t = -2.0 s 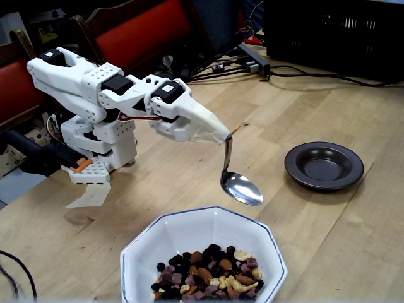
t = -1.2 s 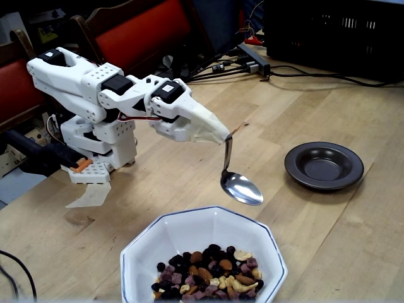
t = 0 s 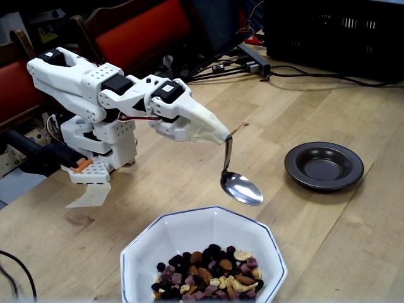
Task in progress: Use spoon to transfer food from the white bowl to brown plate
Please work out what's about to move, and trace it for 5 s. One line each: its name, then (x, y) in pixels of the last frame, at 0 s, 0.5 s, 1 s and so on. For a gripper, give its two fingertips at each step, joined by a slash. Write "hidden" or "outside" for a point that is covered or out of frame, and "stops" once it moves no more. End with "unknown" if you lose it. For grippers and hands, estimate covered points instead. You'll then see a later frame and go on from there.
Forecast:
bent metal spoon: (237, 178) (237, 178) (237, 178) (237, 178) (237, 178) (241, 176) (258, 165) (270, 155) (263, 147) (246, 163) (242, 215)
white robot gripper: (229, 133)/(222, 141) (229, 133)/(222, 141) (229, 133)/(222, 141) (229, 133)/(222, 141) (229, 133)/(222, 141) (232, 131)/(225, 138) (248, 117)/(242, 125) (258, 105)/(252, 114) (244, 97)/(239, 107) (225, 111)/(220, 121) (233, 166)/(226, 175)

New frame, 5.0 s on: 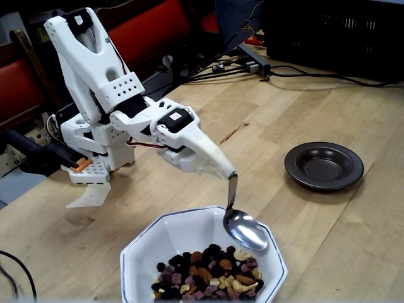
bent metal spoon: (242, 219) (204, 242) (183, 256) (171, 262) (156, 264) (179, 253) (181, 252) (163, 262) (165, 268) (176, 265) (199, 254)
portion of nuts and dried fruit: (202, 273) (202, 273) (202, 273) (202, 273) (202, 273) (202, 273) (202, 273) (202, 273) (202, 273) (207, 269) (219, 260)
white robot gripper: (234, 170)/(227, 179) (197, 186)/(190, 194) (185, 201)/(177, 207) (181, 209)/(172, 213) (177, 210)/(168, 214) (198, 201)/(189, 205) (202, 199)/(192, 203) (187, 209)/(178, 213) (190, 218)/(181, 221) (200, 218)/(191, 221) (218, 207)/(209, 211)

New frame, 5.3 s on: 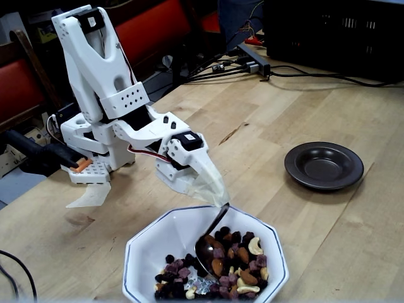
bent metal spoon: (211, 247) (217, 244) (230, 232) (240, 220) (252, 195) (255, 193) (268, 178) (281, 167) (291, 170) (307, 138) (310, 118)
white octagonal bowl: (206, 263) (209, 256) (210, 252) stops
portion of nuts and dried fruit: (225, 255) (232, 251) (241, 239) (250, 227) (263, 205) (266, 202) (278, 187) (291, 176) (301, 179) (316, 146) (316, 126)
white robot gripper: (227, 201)/(218, 206) (230, 199)/(222, 204) (235, 186)/(227, 192) (239, 172)/(231, 179) (241, 145)/(234, 153) (243, 142)/(237, 151) (254, 130)/(248, 139) (266, 122)/(260, 130) (280, 124)/(275, 132) (295, 97)/(290, 105) (297, 81)/(292, 89)

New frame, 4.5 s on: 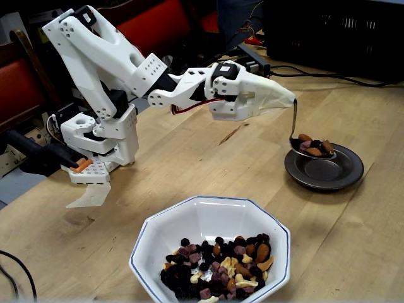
bent metal spoon: (307, 138) (310, 118) (309, 111) (305, 128) (302, 142) (303, 143) (304, 144) (305, 144) (306, 144) (308, 134) (308, 125)
portion of nuts and dried fruit: (316, 146) (316, 126) (316, 119) (312, 136) (309, 150) (310, 152) (316, 156) (325, 163) stops
white robot gripper: (295, 97)/(290, 105) (297, 81)/(292, 89) (296, 75)/(292, 83) (296, 92)/(292, 99) (297, 105)/(292, 112) (297, 105)/(292, 112) (297, 105)/(292, 112) (297, 105)/(292, 112) (297, 105)/(292, 112) (298, 95)/(293, 102) (293, 85)/(289, 92)

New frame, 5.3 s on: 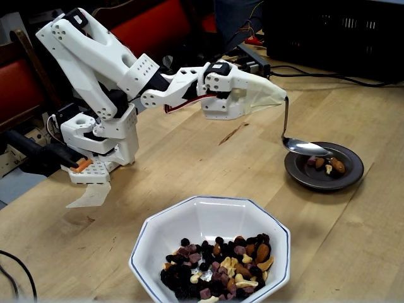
bent metal spoon: (302, 137) (301, 137) (300, 136) (292, 145) (274, 166) (263, 162) (258, 150) (255, 147) (254, 143) stops
white robot gripper: (286, 95)/(282, 102) (286, 95)/(281, 103) (285, 95)/(281, 103) (279, 104)/(274, 112) (267, 123)/(262, 131) (257, 118)/(251, 126) (249, 105)/(244, 113) (243, 105)/(238, 113) (239, 101)/(234, 110) (238, 97)/(233, 106) (237, 97)/(232, 105)

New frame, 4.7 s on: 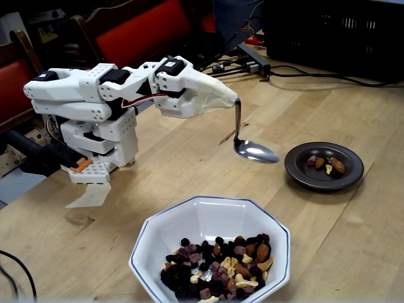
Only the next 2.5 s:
bent metal spoon: (252, 141) (252, 141) (240, 171) (235, 177) stops
white robot gripper: (237, 97)/(232, 105) (237, 97)/(232, 105) (237, 129)/(231, 136) (235, 137)/(228, 143) stops

